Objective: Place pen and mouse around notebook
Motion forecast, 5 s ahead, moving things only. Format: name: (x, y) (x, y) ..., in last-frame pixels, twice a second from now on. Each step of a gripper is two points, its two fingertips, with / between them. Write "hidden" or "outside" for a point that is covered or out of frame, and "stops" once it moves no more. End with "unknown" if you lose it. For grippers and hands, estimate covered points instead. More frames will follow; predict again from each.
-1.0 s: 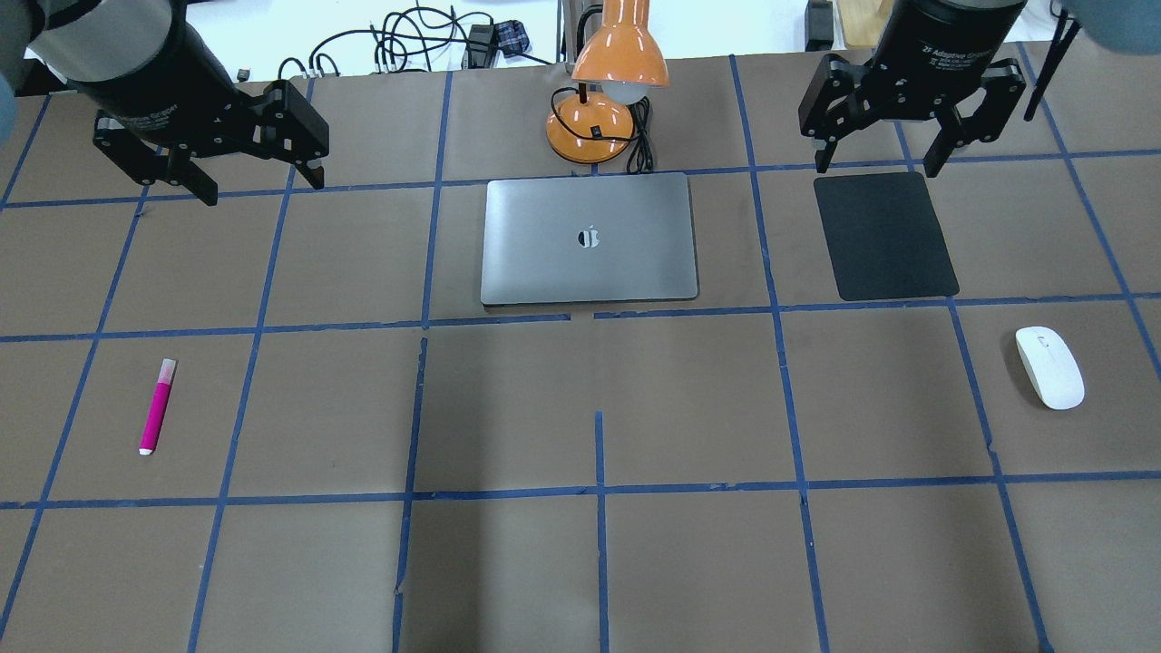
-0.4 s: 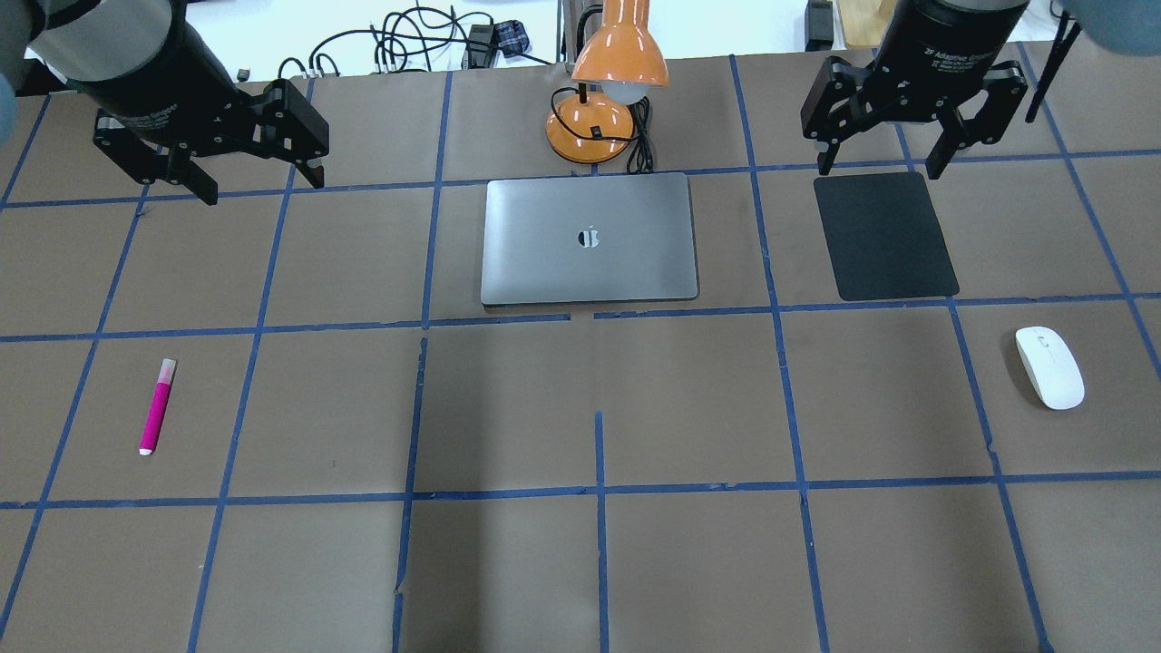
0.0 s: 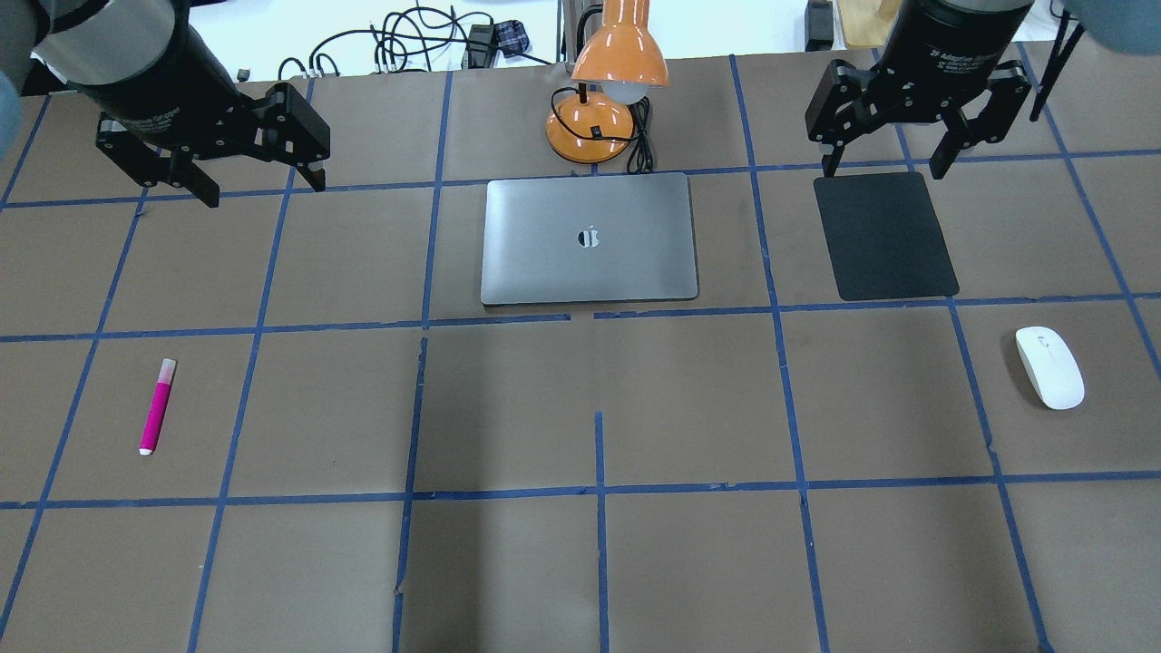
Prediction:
pink marker pen: (158, 406) (158, 406) (158, 406) (158, 406) (158, 406) (158, 406) (158, 406) (167, 400) (190, 383) (280, 356) (432, 348)
white computer mouse: (1048, 366) (1048, 366) (1048, 366) (1048, 366) (1048, 366) (1049, 367) (1051, 368) (1057, 360) (1066, 341) (997, 266) (922, 230)
robot's left gripper: (222, 200)/(318, 184) (150, 241)/(238, 226) (134, 320)/(203, 319) (122, 370)/(184, 376) (136, 384)/(190, 388) (146, 389)/(183, 392) (162, 391)/(171, 392) (156, 388)/(165, 389) (174, 375)/(183, 373) (273, 346)/(282, 340) (419, 339)/(425, 331)
robot's right gripper: (830, 171)/(930, 173) (905, 184)/(1000, 186) (993, 235)/(1075, 234) (1010, 309)/(1078, 304) (1018, 346)/(1084, 339) (1017, 369)/(1079, 363) (1018, 365)/(1077, 357) (1025, 364)/(1066, 359) (1034, 345)/(1076, 340) (966, 259)/(1011, 256) (886, 220)/(926, 218)

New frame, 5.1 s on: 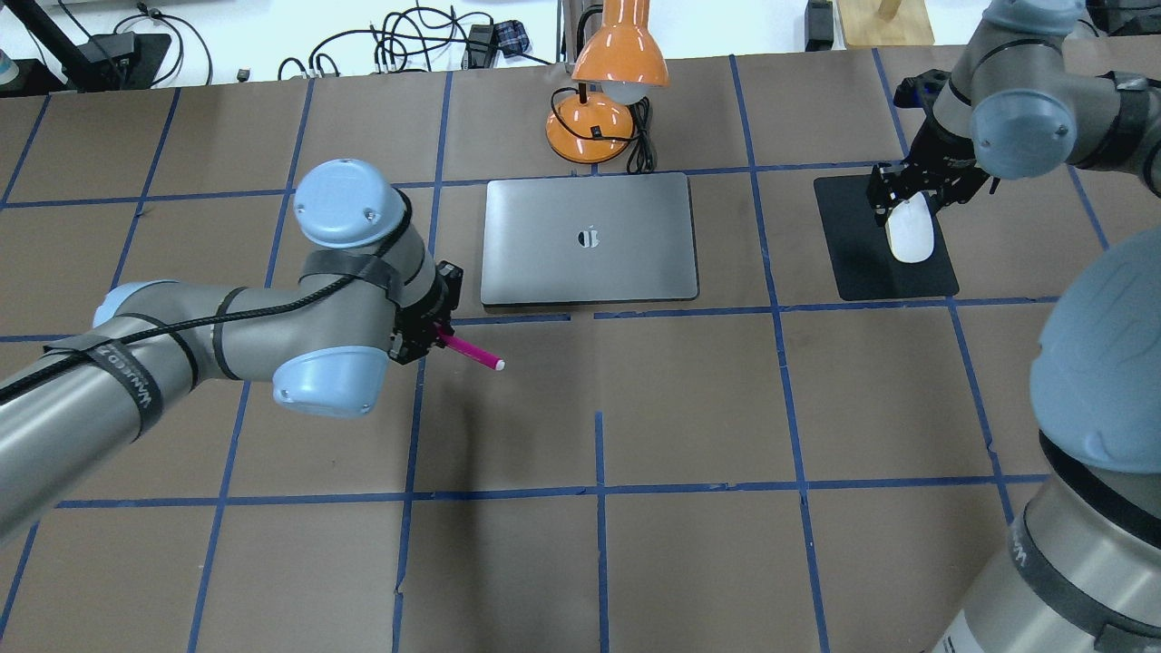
pink marker pen: (459, 346) (535, 378) (578, 402) (592, 410) (601, 406) stops
white computer mouse: (909, 225) (898, 229) (889, 236) stops
robot's left gripper: (442, 342)/(447, 334) (521, 377)/(525, 368) (562, 402)/(565, 393) (577, 414)/(580, 404) (587, 405)/(590, 396) (583, 400)/(586, 391) (582, 403)/(586, 393) (564, 409)/(590, 366) (478, 354)/(532, 325) (323, 259)/(398, 250) (259, 230)/(350, 223)
robot's right gripper: (881, 221)/(920, 219) (871, 223)/(909, 221) (865, 231)/(907, 230) (864, 222)/(924, 220) (870, 203)/(932, 200) (841, 174)/(915, 172) (789, 187)/(876, 184) (792, 198)/(883, 194) stops

